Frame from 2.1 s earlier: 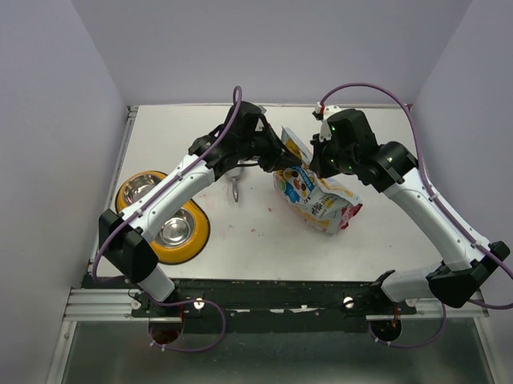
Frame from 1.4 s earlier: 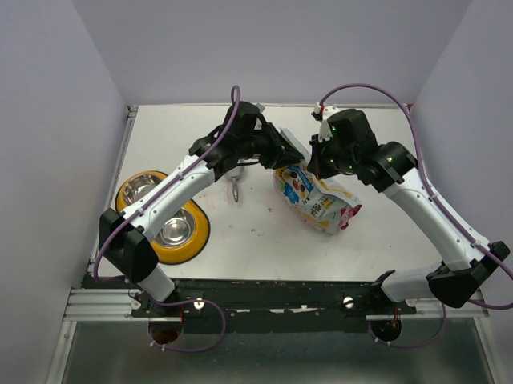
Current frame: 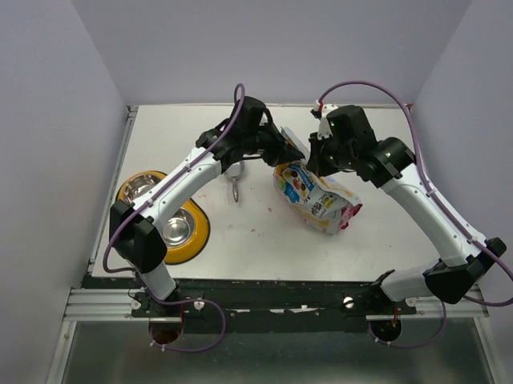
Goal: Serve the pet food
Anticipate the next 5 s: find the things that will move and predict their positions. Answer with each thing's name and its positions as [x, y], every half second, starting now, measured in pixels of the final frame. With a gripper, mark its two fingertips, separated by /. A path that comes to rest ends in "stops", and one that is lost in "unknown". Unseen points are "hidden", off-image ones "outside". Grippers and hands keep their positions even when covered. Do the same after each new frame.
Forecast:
robot's left gripper: [303, 156]/[303, 156] [300, 161]/[300, 161] [300, 161]/[300, 161] [307, 157]/[307, 157] [305, 160]/[305, 160] [305, 159]/[305, 159] [303, 160]/[303, 160] [302, 162]/[302, 162] [297, 166]/[297, 166] [295, 175]/[308, 165] [294, 196]/[306, 188]
robot's right gripper: [307, 167]/[307, 167] [301, 159]/[305, 157] [299, 160]/[306, 157] [302, 164]/[309, 161] [304, 154]/[314, 151] [301, 146]/[309, 145] [314, 148]/[316, 147] [312, 161]/[319, 160] [330, 161]/[330, 161] [324, 165]/[324, 165] [323, 166]/[323, 166]

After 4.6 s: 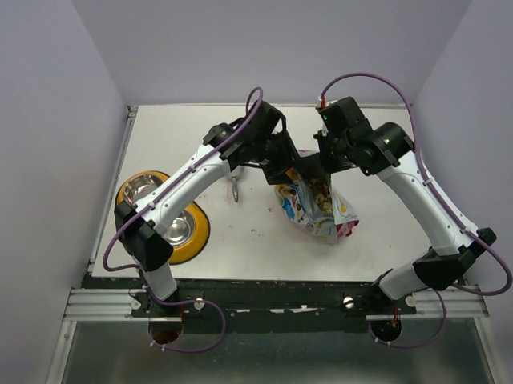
pet food bag: [315, 198] [317, 198] [318, 198] [320, 198] [321, 198] [318, 200] [313, 202] [314, 202] [317, 201] [321, 197] [327, 177]
robot's left gripper: [293, 181]/[308, 171] [300, 198]/[310, 191] [307, 191]/[307, 191] [302, 193]/[302, 193] [308, 189]/[308, 189] [299, 182]/[299, 182] [277, 184]/[288, 182] [285, 194]/[292, 193] [290, 189]/[290, 189] [291, 189]/[291, 189] [305, 165]/[305, 165]
robot's right gripper: [323, 166]/[323, 166] [323, 166]/[323, 166] [331, 163]/[331, 163] [329, 179]/[335, 178] [327, 187]/[339, 186] [349, 176]/[349, 176] [329, 185]/[329, 185] [325, 185]/[325, 185] [334, 177]/[341, 176] [343, 176]/[343, 176] [360, 141]/[360, 141]

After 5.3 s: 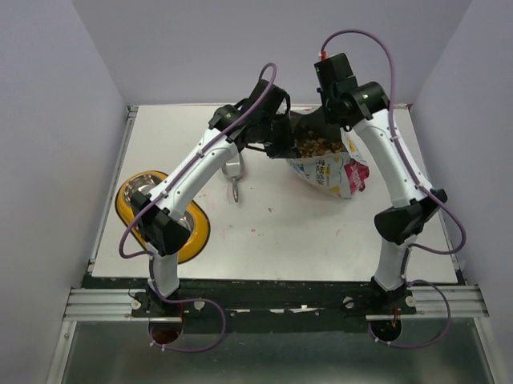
pet food bag: [328, 157] [304, 177] [301, 170] [301, 173] [302, 177] [302, 179] [302, 179] [302, 179] [302, 179] [304, 179] [297, 178]
metal scoop: [233, 168] [233, 168] [233, 168] [233, 168] [233, 168] [233, 168] [233, 168] [233, 167] [236, 164] [234, 157] [248, 201]
robot's left gripper: [300, 157]/[300, 157] [234, 208]/[254, 204] [223, 203]/[239, 186] [225, 206]/[234, 188] [239, 194]/[243, 182] [238, 193]/[240, 183] [234, 187]/[236, 178] [241, 185]/[243, 178] [245, 184]/[246, 181] [238, 178]/[240, 175] [239, 241]/[242, 238]
robot's right gripper: [337, 115]/[337, 115] [306, 162]/[306, 162] [304, 150]/[304, 150] [305, 153]/[305, 153] [309, 155]/[309, 155] [309, 156]/[309, 156] [309, 156]/[309, 156] [309, 156]/[309, 156] [310, 157]/[310, 157] [317, 151]/[317, 151] [304, 149]/[304, 149]

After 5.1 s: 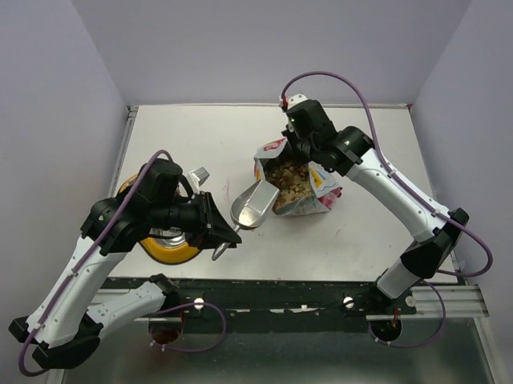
pet food bag: [295, 178] [277, 184] [271, 192] [270, 196] [274, 193] [279, 191] [283, 188] [285, 187] [290, 186] [295, 185] [300, 183]
metal scoop: [251, 210] [251, 216] [250, 214] [253, 210] [258, 202] [261, 202] [263, 199] [265, 197] [271, 193] [275, 191] [270, 196]
robot's left gripper: [238, 244]/[241, 241] [246, 245]/[249, 241] [252, 238]/[255, 234] [258, 229]/[261, 226] [260, 218]/[263, 215] [258, 217]/[261, 215] [258, 217]/[260, 215] [261, 220]/[263, 217] [269, 212]/[270, 209] [265, 218]/[266, 216] [259, 230]/[260, 228]
robot's right gripper: [296, 151]/[296, 151] [276, 161]/[276, 161] [268, 174]/[268, 174] [267, 177]/[267, 177] [272, 178]/[272, 178] [288, 169]/[288, 169] [290, 169]/[290, 169] [295, 166]/[295, 166] [301, 163]/[301, 163] [306, 162]/[306, 162] [311, 159]/[311, 159]

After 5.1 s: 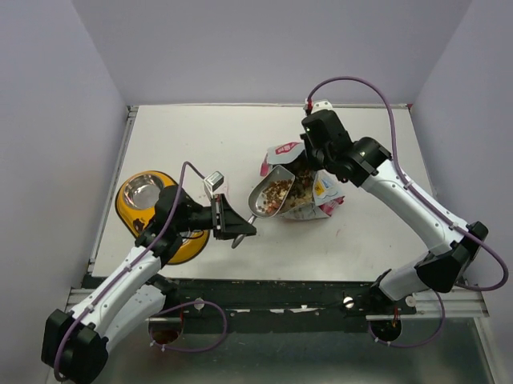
metal scoop: [269, 198] [248, 176] [205, 152] [163, 175] [156, 194] [153, 197] [149, 196] [147, 192] [142, 189] stops
robot's left gripper: [256, 231]/[257, 229] [249, 221]/[249, 219] [223, 170]/[222, 167] [183, 190]/[182, 188] [178, 206]/[177, 203] [177, 212]/[175, 209] [166, 204]/[165, 200] [165, 197]/[164, 193] [147, 183]/[146, 179] [150, 191]/[150, 188] [156, 191]/[156, 188]

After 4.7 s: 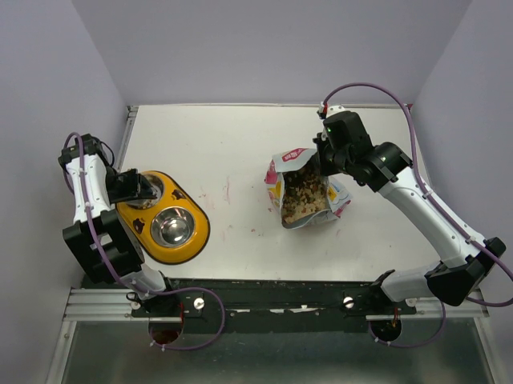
pet food bag: [306, 189] [306, 188] [306, 187] [307, 186] [307, 185] [306, 186] [301, 190] [297, 195] [306, 188] [313, 185] [318, 184]
metal scoop: [143, 189] [145, 186] [148, 183] [213, 164] [265, 172] [283, 203] [278, 210] [269, 210] [293, 200] [300, 194] [300, 189]
robot's left gripper: [156, 195]/[156, 192] [159, 191]/[159, 187] [162, 189]/[162, 186] [205, 181]/[207, 177] [256, 211]/[258, 210] [274, 239]/[276, 237] [269, 235]/[271, 231] [266, 232]/[269, 229] [296, 220]/[298, 217] [306, 210]/[307, 207] [299, 211]/[300, 209]
robot's right gripper: [318, 163]/[318, 163] [318, 163]/[318, 163] [318, 163]/[318, 163] [318, 161]/[318, 161] [320, 159]/[320, 159] [318, 158]/[318, 158] [299, 170]/[299, 170] [293, 175]/[293, 175] [298, 176]/[298, 176] [311, 172]/[311, 172] [325, 165]/[325, 165]

